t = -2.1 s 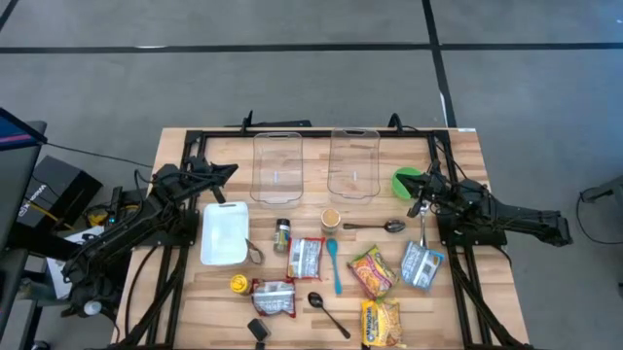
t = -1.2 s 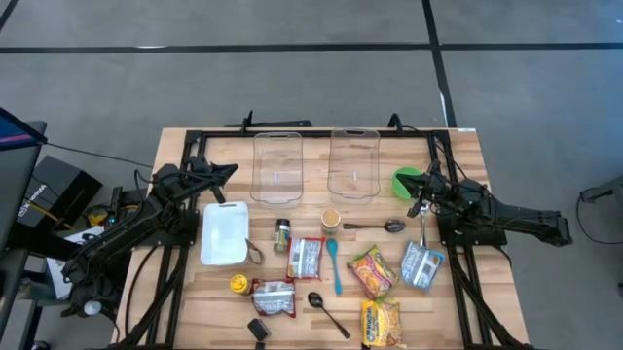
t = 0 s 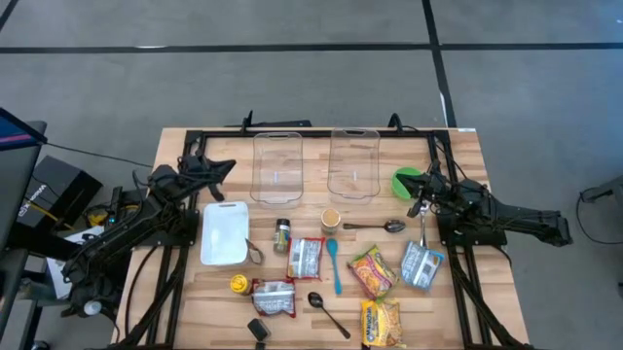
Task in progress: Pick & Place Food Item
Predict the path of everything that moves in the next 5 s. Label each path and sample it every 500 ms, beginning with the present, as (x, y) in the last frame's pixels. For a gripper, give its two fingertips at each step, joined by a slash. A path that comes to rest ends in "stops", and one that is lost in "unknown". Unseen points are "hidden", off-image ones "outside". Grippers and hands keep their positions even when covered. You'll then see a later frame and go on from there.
robot's left gripper: (236, 161)/(236, 161) (227, 152)/(227, 152) (209, 148)/(209, 148) (205, 158)/(205, 158) stops
robot's right gripper: (396, 175)/(396, 175) (396, 175)/(396, 175) (413, 160)/(413, 160) (420, 156)/(420, 156) (421, 161)/(421, 161) (407, 175)/(407, 175) (394, 201)/(394, 201) (389, 224)/(389, 224) (391, 226)/(391, 226) (377, 225)/(377, 225) (378, 226)/(378, 226)

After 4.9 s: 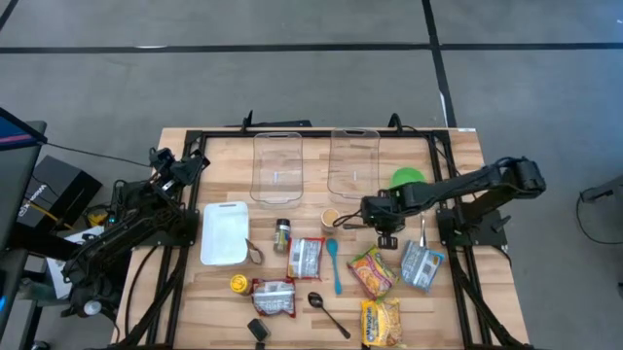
robot's right gripper: (378, 226)/(378, 226) (375, 225)/(375, 225) (376, 224)/(376, 224) (386, 240)/(386, 240) (380, 221)/(380, 221) (376, 222)/(376, 222) (371, 224)/(371, 224) (373, 231)/(373, 231) (374, 233)/(374, 233) stops

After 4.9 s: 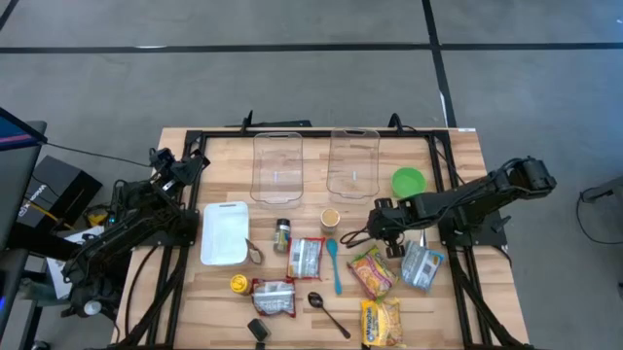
black spoon: (377, 235) (376, 235) (375, 235) (374, 235) (372, 235) (369, 235) (359, 233) (334, 190) (330, 156) (332, 143) (325, 152)
robot's left gripper: (204, 156)/(204, 156) (204, 156)/(204, 156) (208, 155)/(208, 155) (215, 154)/(215, 154) (215, 154)/(215, 154) (215, 154)/(215, 154) (215, 154)/(215, 154) (215, 154)/(215, 154) (210, 144)/(210, 144) (245, 142)/(245, 142) (276, 158)/(276, 158)
robot's right gripper: (376, 234)/(376, 234) (380, 237)/(379, 231) (381, 239)/(379, 233) (380, 238)/(378, 233) (378, 236)/(378, 235) (377, 235)/(377, 234) (367, 234)/(367, 234) (336, 187)/(336, 187) (330, 156)/(330, 156) (334, 146)/(334, 146) (326, 157)/(326, 157)

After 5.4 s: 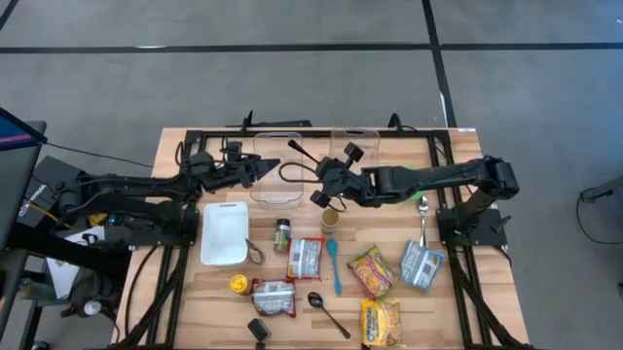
black spoon: (317, 162) (317, 163) (318, 164) (319, 165) (320, 167) (320, 168) (320, 169) (320, 169) (319, 171) (306, 180) (283, 195)
robot's left gripper: (280, 161)/(280, 161) (280, 157)/(280, 158) (286, 157)/(287, 159) (299, 156)/(301, 159) (298, 151)/(300, 153) (299, 152)/(300, 153) (299, 153)/(299, 153) (299, 153)/(299, 153) (298, 153)/(299, 153) (288, 160)/(288, 160) (260, 168)/(260, 168)
robot's right gripper: (320, 163)/(320, 163) (319, 165)/(319, 165) (320, 166)/(320, 166) (323, 167)/(323, 167) (324, 170)/(324, 169) (324, 170)/(324, 170) (323, 171)/(324, 171) (321, 175)/(325, 169) (327, 171)/(334, 160) (342, 158)/(348, 149) (343, 153)/(345, 149)

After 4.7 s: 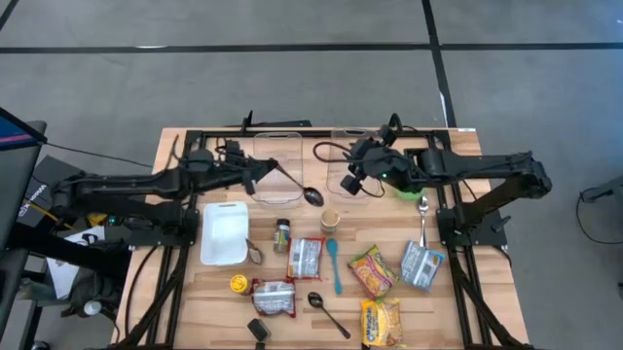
black spoon: (299, 185) (273, 202) (257, 218) (241, 222) (228, 218) (227, 217) (229, 224) (230, 230) (231, 233) stops
robot's left gripper: (277, 163)/(277, 163) (252, 175)/(252, 175) (245, 193)/(245, 193) (231, 192)/(231, 192) (218, 189)/(218, 189) (215, 189)/(215, 189) (221, 200)/(221, 200) (224, 204)/(224, 204) (228, 205)/(228, 205) (230, 208)/(230, 208) (227, 210)/(229, 210)

